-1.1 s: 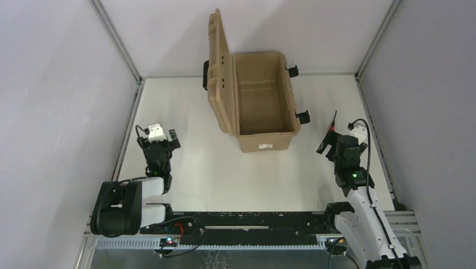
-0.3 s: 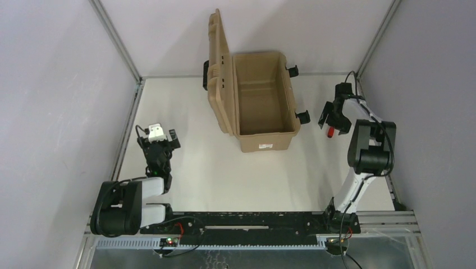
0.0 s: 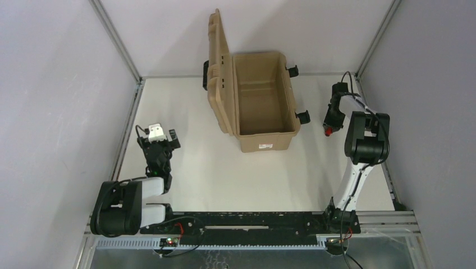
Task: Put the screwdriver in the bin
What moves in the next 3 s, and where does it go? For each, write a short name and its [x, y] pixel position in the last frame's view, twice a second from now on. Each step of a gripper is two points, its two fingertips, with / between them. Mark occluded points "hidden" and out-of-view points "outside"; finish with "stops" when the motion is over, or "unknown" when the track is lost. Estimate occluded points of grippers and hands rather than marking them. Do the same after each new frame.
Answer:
red-handled screwdriver: [331, 123] [343, 94] [279, 75] [263, 97] [261, 111] stops
right gripper: [325, 129]/[332, 131] [337, 102]/[345, 104] [277, 87]/[285, 87] [260, 105]/[268, 105] [257, 106]/[272, 105] [280, 82]/[305, 83] [326, 81]/[349, 84]

